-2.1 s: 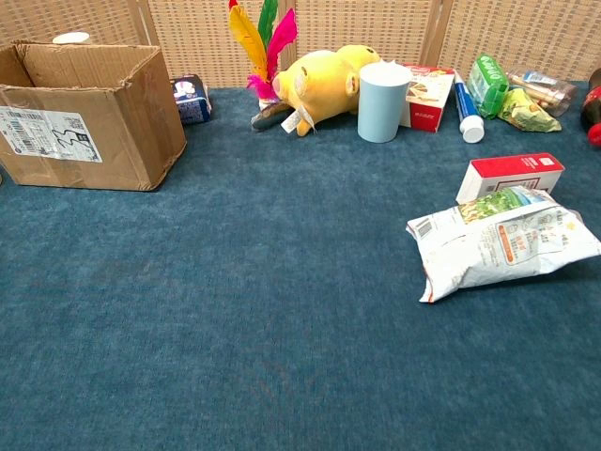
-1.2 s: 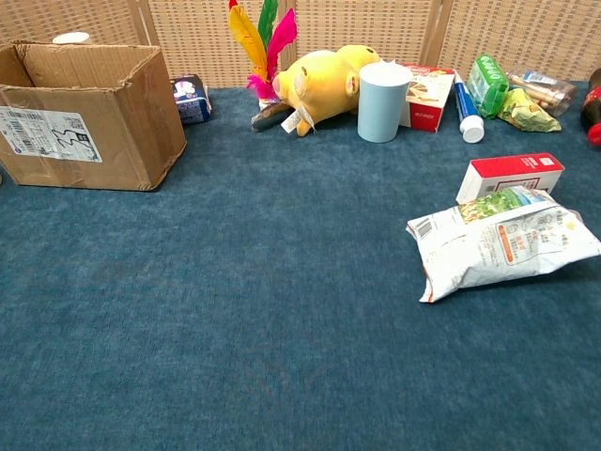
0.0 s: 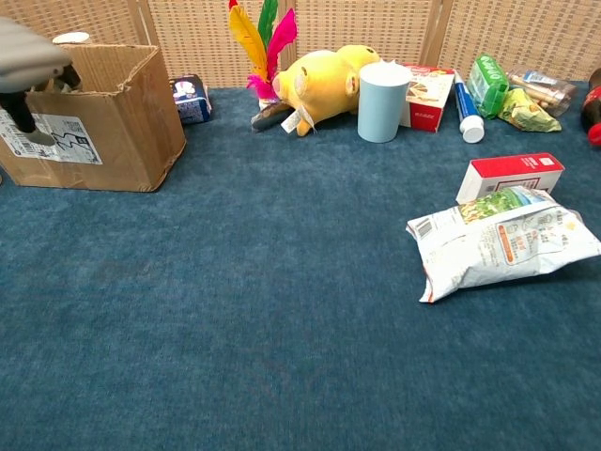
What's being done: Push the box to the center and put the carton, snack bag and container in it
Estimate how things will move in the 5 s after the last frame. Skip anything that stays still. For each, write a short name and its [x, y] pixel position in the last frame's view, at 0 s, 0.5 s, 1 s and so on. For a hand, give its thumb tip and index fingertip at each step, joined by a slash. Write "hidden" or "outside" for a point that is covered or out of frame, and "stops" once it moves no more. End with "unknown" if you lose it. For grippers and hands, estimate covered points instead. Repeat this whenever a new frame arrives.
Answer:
open cardboard box: [86, 116] [107, 111] [191, 71] [272, 81] [311, 106] [295, 116] stops
left robot hand: [52, 142]/[75, 92] [73, 131]/[92, 86] [146, 87]/[160, 33] [248, 100]/[265, 46] [302, 124]/[320, 67] [303, 111]/[317, 42] [246, 51]/[252, 0] outside outside outside outside
right robot hand: outside outside outside outside outside outside outside outside [569, 180]/[519, 45] [465, 189]/[424, 88] [470, 169]/[439, 89]

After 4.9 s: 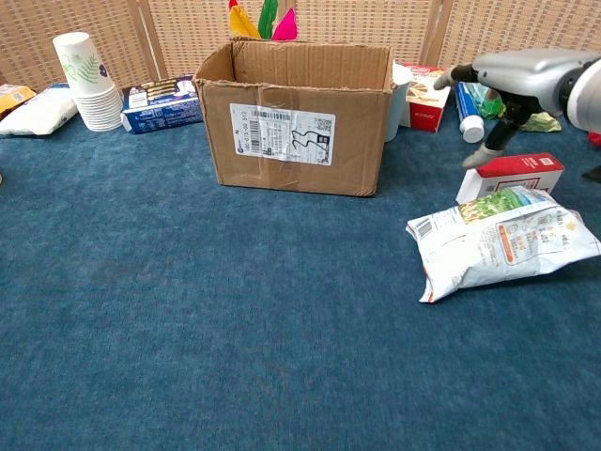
red and white carton: [510, 179] [515, 178] [515, 178] [505, 176] [504, 144] [485, 43] hidden [303, 25] hidden hidden hidden
right robot hand: [465, 165]/[437, 86] [492, 183]/[451, 101] [525, 188]/[479, 112] [529, 191]/[504, 141] [532, 168]/[523, 124] outside outside [335, 32]/[321, 0] [371, 26]/[347, 0] [496, 33]/[488, 0] [599, 202]/[528, 95]

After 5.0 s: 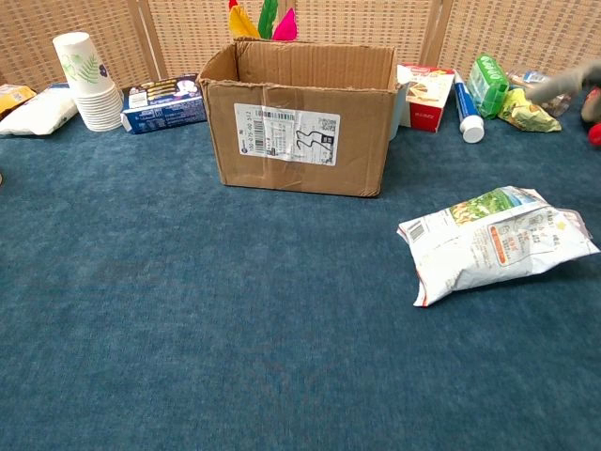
white snack bag: [491, 242] [478, 240] [485, 253] [524, 231] [539, 88] [373, 2] [338, 17] [337, 59] [346, 83] stops
right robot hand: [599, 202]/[528, 95] [571, 292]/[460, 197] [511, 272]/[437, 205] [500, 227]/[492, 195] [550, 64]/[562, 23] outside [324, 3]/[305, 0] [330, 11]/[311, 0] outside outside [599, 202]/[555, 141]

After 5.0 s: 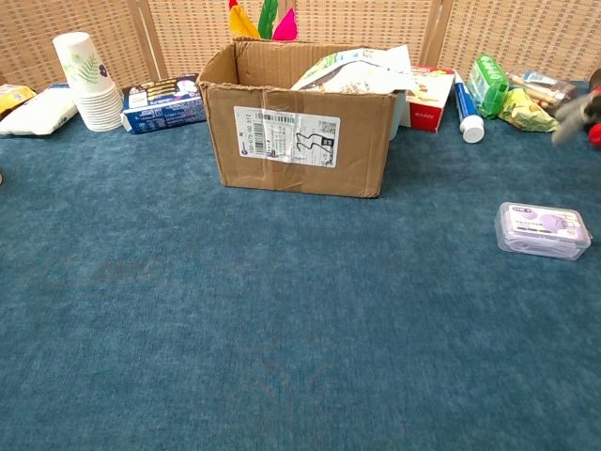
clear purple plastic container: [543, 231] [543, 231] [543, 231] [543, 231] [542, 227] [542, 196] [519, 83] [385, 15] [305, 25] hidden hidden
right robot hand: [599, 202]/[555, 141] [590, 230]/[553, 177] [579, 243]/[543, 191] [568, 247]/[536, 197] [565, 246]/[543, 202] [565, 217]/[549, 172] [545, 108]/[535, 60] [412, 26]/[394, 10] [325, 45]/[325, 3] [316, 48]/[303, 1] [338, 6]/[319, 0]

